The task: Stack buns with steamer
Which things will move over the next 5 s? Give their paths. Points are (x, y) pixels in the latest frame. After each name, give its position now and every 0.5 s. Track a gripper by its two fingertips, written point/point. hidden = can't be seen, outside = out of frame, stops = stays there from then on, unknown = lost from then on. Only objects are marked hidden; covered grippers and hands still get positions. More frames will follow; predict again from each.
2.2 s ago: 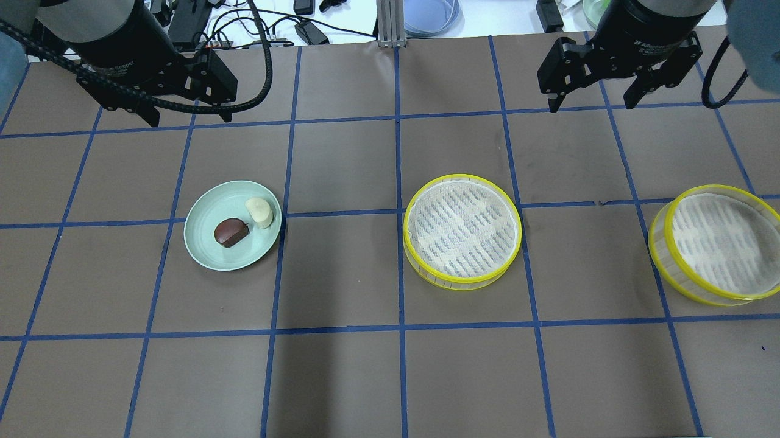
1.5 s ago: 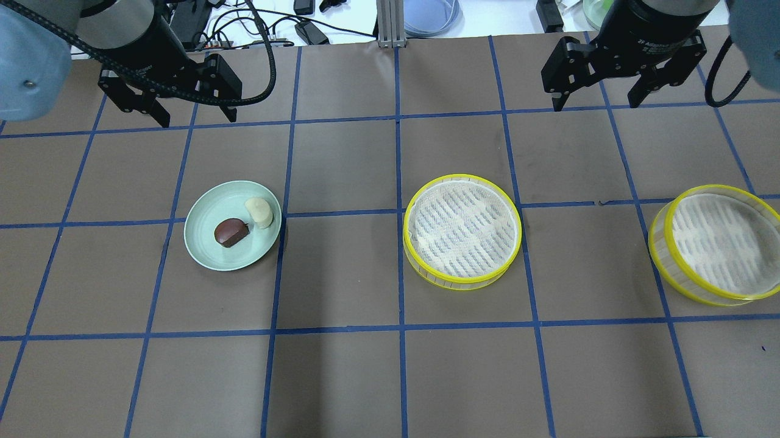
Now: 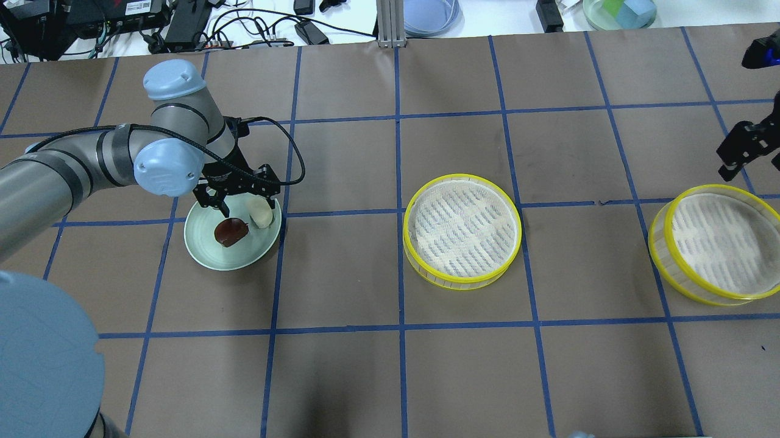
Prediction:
white bun: (260, 212) (262, 202) (265, 192) (268, 182) (335, 184) (409, 200) (444, 211) hidden (453, 236) (446, 244) hidden
yellow steamer tray: (717, 245) (717, 245) (717, 245) (717, 245) (712, 234) (719, 221) (714, 204) (680, 188) (622, 180) (561, 189) (507, 198)
robot's left gripper: (230, 214)/(272, 206) (242, 215)/(273, 208) (254, 211)/(262, 209) (260, 181)/(264, 180) (333, 178)/(336, 177) (415, 196)/(418, 195) (443, 216)/(456, 212) (430, 219)/(476, 206) (414, 201)/(461, 190) (317, 158)/(368, 149) (223, 178)/(271, 170)
robot's right gripper: (727, 176)/(778, 166) (760, 185)/outside (763, 202)/outside (756, 215)/outside (769, 214)/(773, 212) outside outside (753, 168)/(758, 167) (694, 161)/(699, 160) (631, 174)/(636, 174) (562, 189)/(567, 188)

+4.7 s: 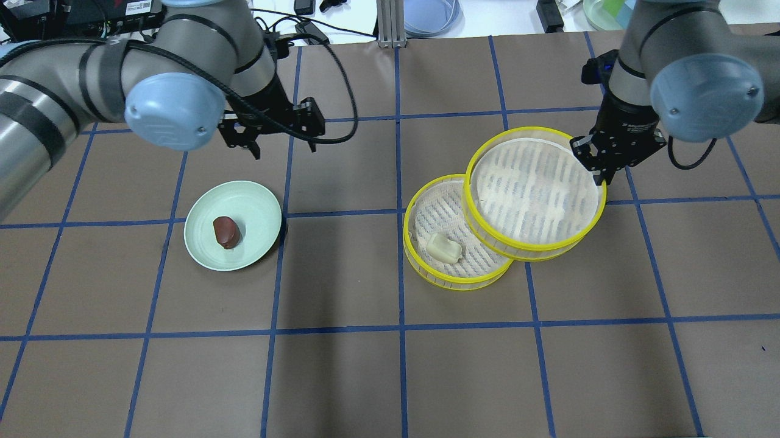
brown bun: (225, 231) (225, 231) (225, 231) (225, 231) (227, 233) (228, 226) (218, 201) (237, 185) (303, 184) (386, 191) (443, 204)
yellow steamer tray: (535, 193) (486, 201) (469, 206) (467, 210) (467, 216) (463, 220) stops
robot's left gripper: (265, 156)/(316, 149) (217, 193)/(263, 185) (210, 210)/(253, 200) (215, 232)/(257, 222) (215, 235)/(248, 226) (227, 224)/(233, 223) (218, 197)/(224, 196) (229, 175)/(234, 174) (304, 179)/(309, 177) (386, 182)/(391, 180) (439, 196)/(444, 194)
robot's right gripper: (600, 181)/(605, 180) (546, 193)/(552, 193) (530, 198)/(534, 197) (527, 201)/(532, 201) (527, 209)/(532, 209) (523, 213)/(528, 212) (523, 211)/(529, 211) (505, 175)/(550, 172) (509, 121)/(571, 119) (517, 74)/(588, 74) (522, 80)/(595, 80)

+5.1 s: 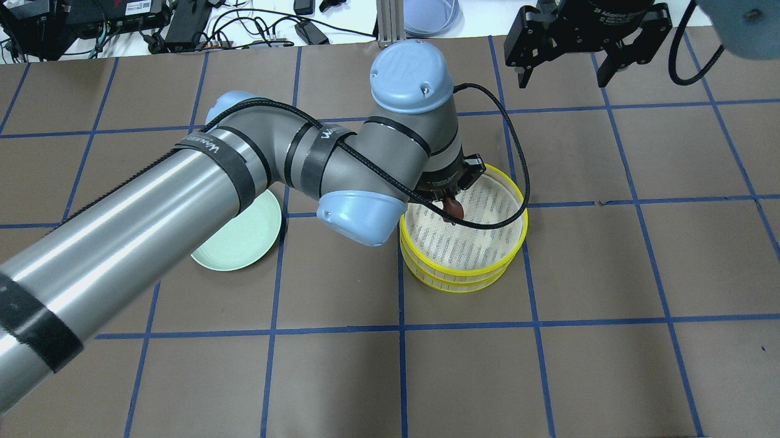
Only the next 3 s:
brown bun: (452, 208) (464, 206) (439, 211) (431, 217) (422, 223) stops
robot's left gripper: (445, 200)/(450, 198) (436, 208)/(469, 196) (421, 197)/(467, 181) (359, 157)/(411, 141) (231, 106)/(292, 97) (147, 87)/(217, 81) (156, 97)/(224, 91)

